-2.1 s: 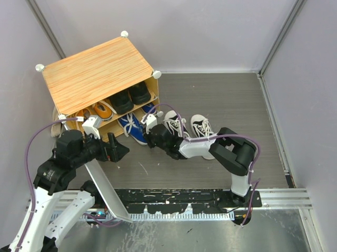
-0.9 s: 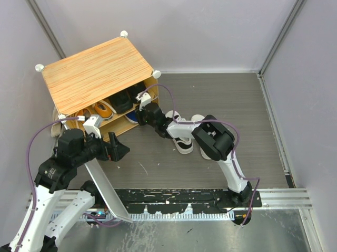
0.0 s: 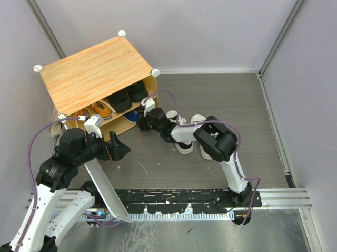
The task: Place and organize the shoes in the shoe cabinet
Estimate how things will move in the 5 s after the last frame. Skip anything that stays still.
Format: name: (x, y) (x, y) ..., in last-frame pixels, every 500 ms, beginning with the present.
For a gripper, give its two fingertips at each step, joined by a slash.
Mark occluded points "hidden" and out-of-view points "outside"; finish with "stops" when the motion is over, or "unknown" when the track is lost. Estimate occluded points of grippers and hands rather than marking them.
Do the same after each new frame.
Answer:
black and white sneaker: (179, 132) (179, 132) (179, 132) (179, 132) (156, 156) (151, 156) (147, 155) (142, 155) (129, 152) (121, 144) (112, 137)
black and white sneaker: (204, 137) (204, 137) (204, 137) (201, 138) (178, 155) (174, 155) stops
robot's left gripper: (113, 146)/(129, 148) (113, 146)/(130, 148) (111, 143)/(127, 145) (106, 144)/(124, 145) (105, 144)/(123, 144) (106, 144)/(124, 144) (104, 144)/(122, 144) (104, 144)/(122, 145) (102, 145)/(120, 145) (102, 145)/(120, 147) (102, 147)/(120, 148)
robot's right gripper: (136, 123)/(142, 119) (149, 122)/(156, 118) (181, 133)/(198, 129) (188, 136)/(189, 136) (168, 155)/(168, 154) (151, 158)/(159, 149) (157, 166)/(165, 158) (156, 161)/(157, 161) (140, 154)/(141, 153) (132, 148)/(133, 147) (120, 135)/(121, 134)

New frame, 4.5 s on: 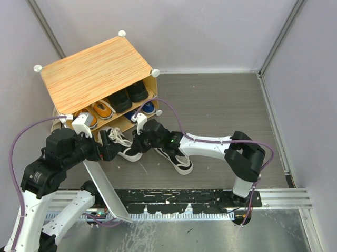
black and white sneaker: (120, 144) (111, 136) (103, 131) (100, 135) (99, 135) (98, 133) (92, 131) stops
robot's right gripper: (132, 147)/(133, 146) (120, 134)/(121, 134) (105, 132)/(106, 131) (107, 144)/(114, 140) (109, 143)/(115, 139) (111, 139)/(118, 135) (99, 145)/(105, 140) (102, 148)/(108, 143) (100, 142)/(105, 138) (118, 144)/(126, 139) (162, 151)/(175, 144)

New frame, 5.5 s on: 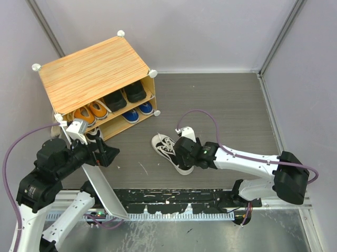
black and white sneaker: (173, 154) (169, 153) (142, 146) (122, 134) (119, 132) (118, 132) (117, 132) (117, 132) (112, 126) (109, 125) (107, 122)
robot's right gripper: (182, 161)/(195, 156) (184, 160)/(185, 160) (158, 152)/(159, 152) (139, 139)/(139, 139) (122, 130)/(130, 128) (127, 142)/(137, 137) (125, 146)/(133, 140) (128, 142)/(129, 141) (116, 131)/(117, 131) (115, 129)/(115, 128) (113, 124)/(114, 124)

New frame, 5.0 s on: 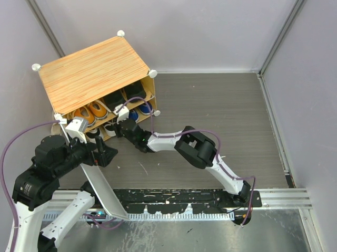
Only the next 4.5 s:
white cabinet door: (96, 178) (97, 178) (98, 178) (98, 178) (98, 178) (98, 178) (109, 153) (118, 129) (114, 116) (111, 114)
robot's left gripper: (98, 146)/(117, 150) (98, 145)/(117, 149) (99, 138)/(118, 141) (107, 117)/(125, 121) (120, 95)/(136, 100) (122, 92)/(138, 97) (124, 98)/(139, 105) (135, 114)/(142, 127) (133, 123)/(147, 127) (124, 117)/(141, 119)
robot's right gripper: (113, 124)/(114, 123) (111, 122)/(116, 119) (122, 127)/(131, 121) (133, 175)/(138, 162) (135, 217)/(138, 200) (120, 219)/(126, 201) (130, 192)/(143, 178) (174, 155)/(191, 152) (158, 155)/(176, 146) (164, 122)/(182, 118)

